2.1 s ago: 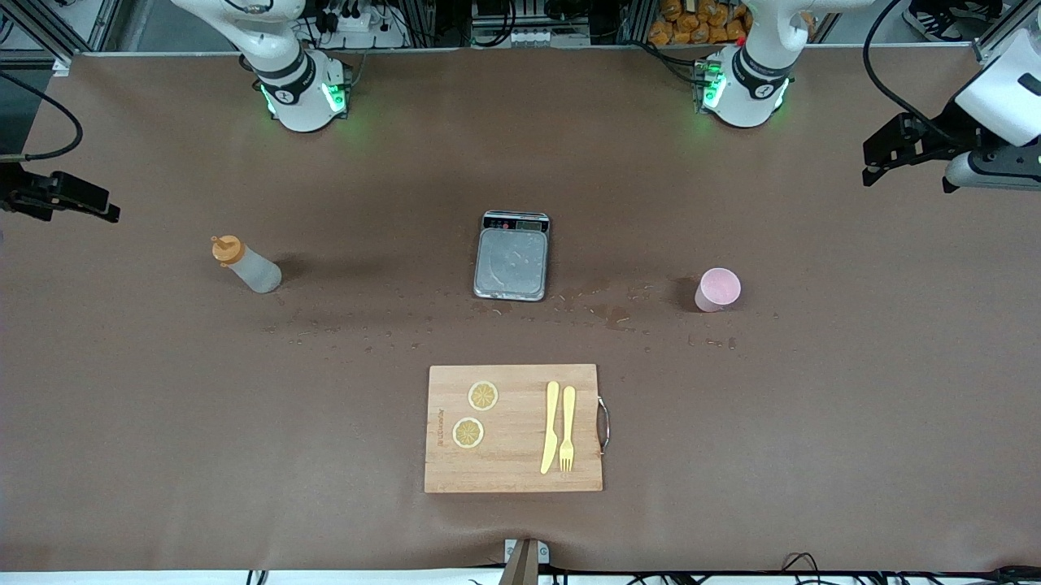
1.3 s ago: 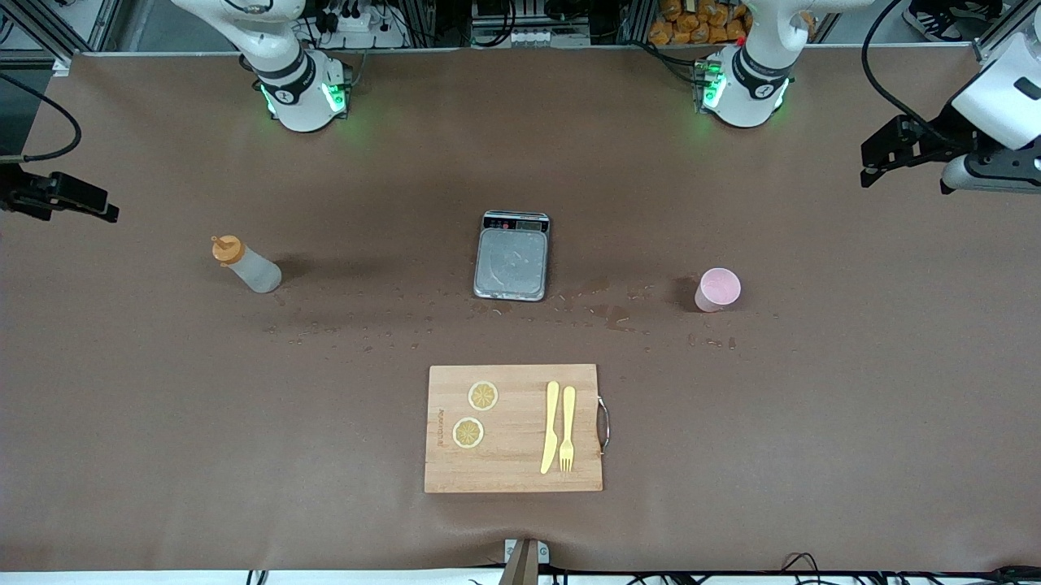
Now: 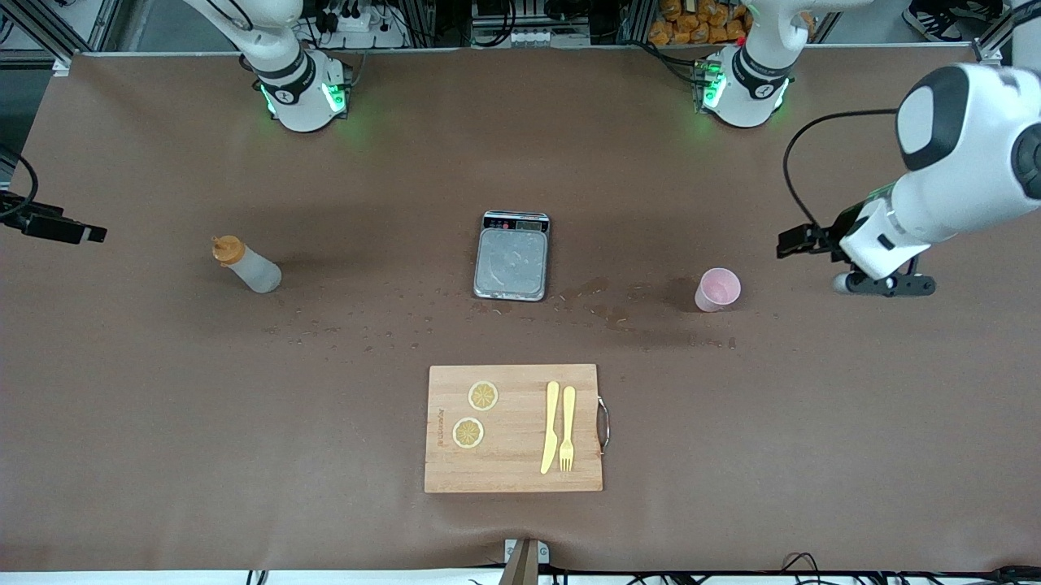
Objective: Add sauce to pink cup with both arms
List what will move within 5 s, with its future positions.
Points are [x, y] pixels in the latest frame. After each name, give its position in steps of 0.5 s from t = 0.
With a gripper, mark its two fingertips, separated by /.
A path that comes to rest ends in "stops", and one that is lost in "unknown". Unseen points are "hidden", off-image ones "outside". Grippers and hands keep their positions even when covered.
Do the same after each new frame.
pink cup: [717, 291] [717, 291] [717, 291] [717, 291] [717, 291] [717, 291] [723, 298] [730, 306] [683, 295] [617, 276] [553, 257]
robot's left gripper: [782, 252]/[832, 255] [751, 297]/[792, 294] [731, 305]/[771, 299] [716, 295]/[755, 290] [715, 288]/[754, 283] [718, 288]/[750, 285] [729, 289]/[733, 289] [743, 303]/[744, 303] [740, 316]/[742, 316] [644, 285]/[645, 285] [568, 250]/[570, 250]
robot's right gripper: [62, 215]/[103, 234] [84, 222]/[112, 251] [123, 231]/[138, 269] [166, 247]/[174, 289] [189, 253]/[194, 294] [201, 253]/[205, 294] [207, 247]/[213, 287] [223, 249]/[230, 288] [234, 251]/[244, 289] [241, 250]/[249, 288] [244, 251]/[251, 285]

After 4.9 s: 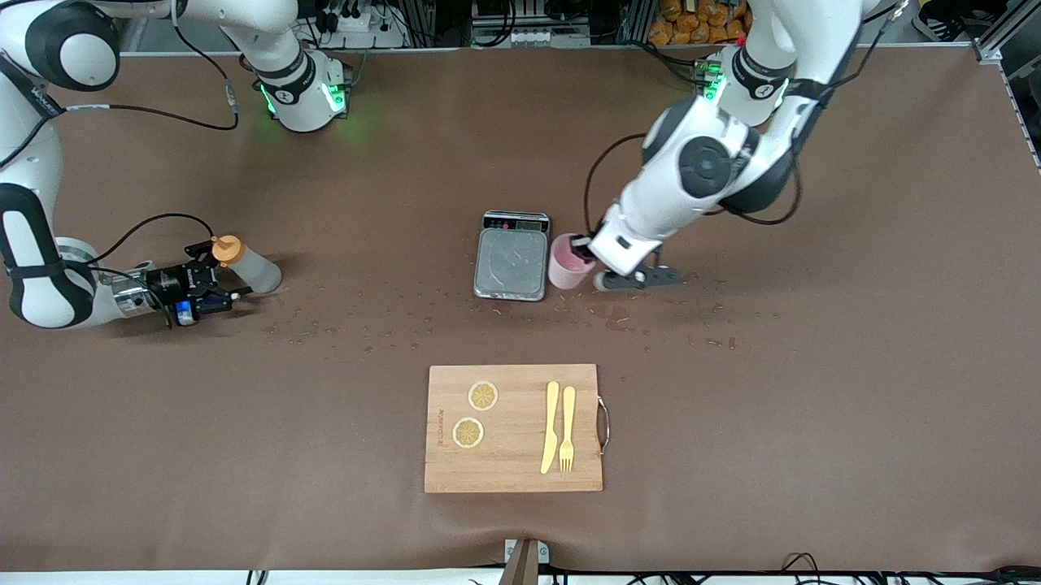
pink cup: [569, 262] [513, 247] [501, 265] [495, 257] stops
sauce bottle with orange cap: [247, 265] [247, 265] [247, 270] [234, 275] [237, 278] [248, 279] [278, 275] [315, 268] [353, 261] [400, 252] [419, 251]
robot's left gripper: [587, 259]/[589, 259] [530, 243]/[532, 242] [518, 254]/[520, 254] [510, 245]/[512, 245] [506, 248]/[518, 244] [492, 249]/[536, 237] [595, 275]/[649, 266] [720, 270]/[781, 271] [796, 237]/[862, 243] [807, 207]/[875, 213] [817, 199]/[886, 204]
robot's right gripper: [242, 250]/[249, 287] [251, 253]/[258, 283] [253, 260]/[257, 277] [240, 265]/[244, 282] [239, 269]/[244, 288] [251, 270]/[257, 290] [277, 265]/[283, 286] [322, 258]/[327, 280] [341, 253]/[344, 275] [394, 242]/[396, 264] [396, 245]/[396, 265]

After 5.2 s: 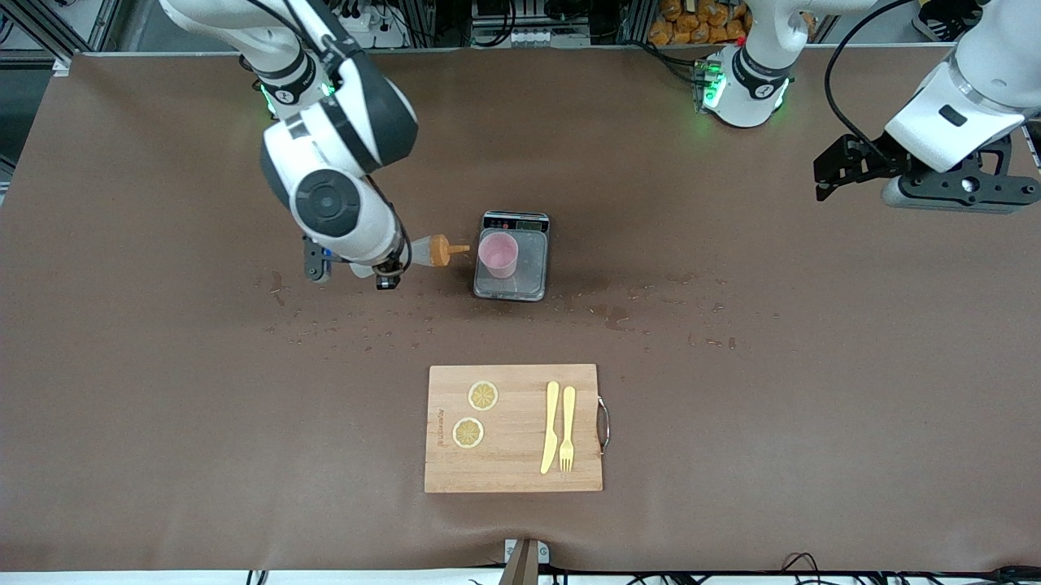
sauce bottle with orange cap: [418, 252] [442, 248] [442, 251] [446, 245] [443, 246] [435, 249] [410, 262] [373, 270] [294, 271] [246, 267] [240, 262]
robot's right gripper: [395, 246]/[396, 265] [416, 244]/[416, 262] [413, 248]/[414, 266] [421, 243]/[422, 260] [416, 243]/[418, 260] [410, 245]/[412, 263] [396, 255]/[397, 274] [364, 264]/[366, 283] [284, 264]/[289, 284] [246, 257]/[253, 273] [245, 252]/[250, 266]

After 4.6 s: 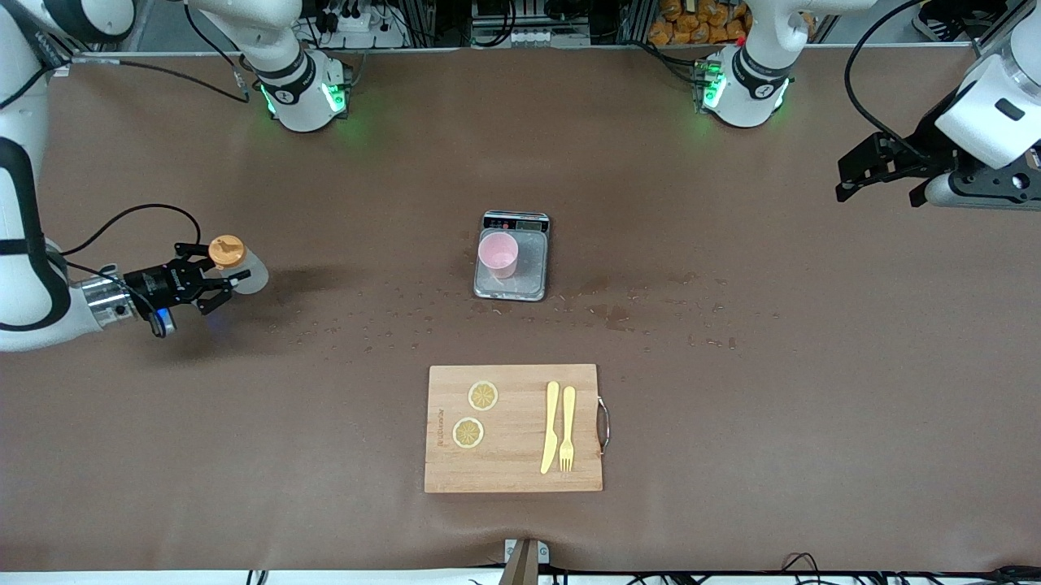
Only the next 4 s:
robot's right gripper: [243, 255]/[250, 271] [246, 249]/[252, 264] [245, 244]/[250, 258] [244, 241]/[253, 264] [221, 246]/[235, 281] [166, 254]/[186, 288] [131, 247]/[162, 277] [82, 172]/[127, 198] [77, 191]/[136, 202]

